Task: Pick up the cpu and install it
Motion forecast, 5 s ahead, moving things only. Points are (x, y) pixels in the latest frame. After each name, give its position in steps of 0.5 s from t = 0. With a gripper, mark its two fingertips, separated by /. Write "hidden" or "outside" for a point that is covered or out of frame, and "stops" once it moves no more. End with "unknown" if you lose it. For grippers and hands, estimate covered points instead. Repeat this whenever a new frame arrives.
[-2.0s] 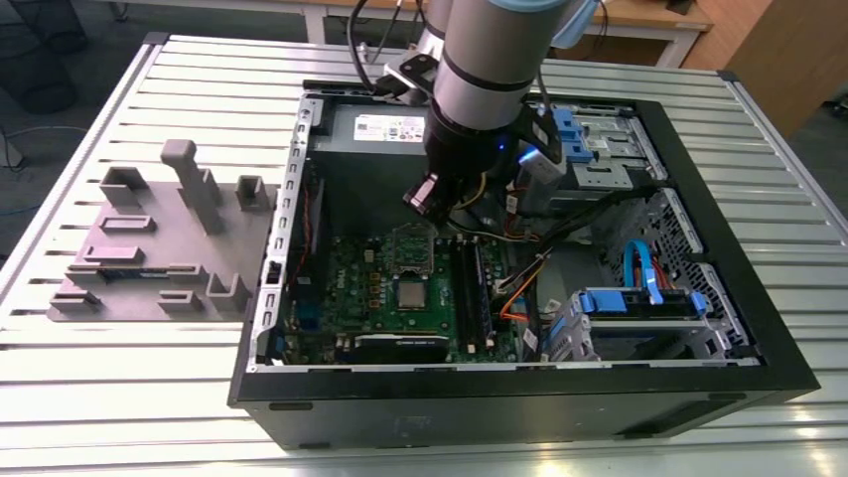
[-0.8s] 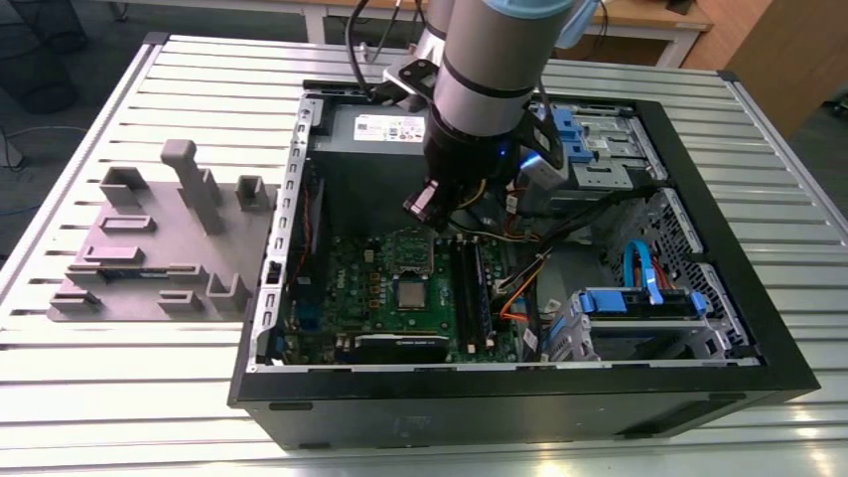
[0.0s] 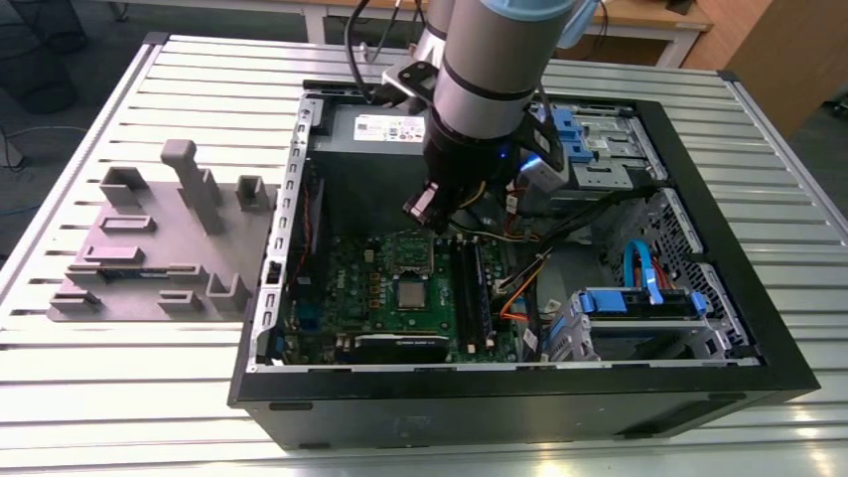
metal CPU socket retention bracket: (412, 256) (412, 256) (412, 256) (412, 257) (412, 262) (411, 274) (411, 287) (411, 294) stops
gripper: (440, 230)/(440, 230) (440, 231)/(440, 232) (440, 233)/(440, 233) (440, 231)/(440, 231) (440, 230)/(439, 231) (448, 244)/(448, 244) stops

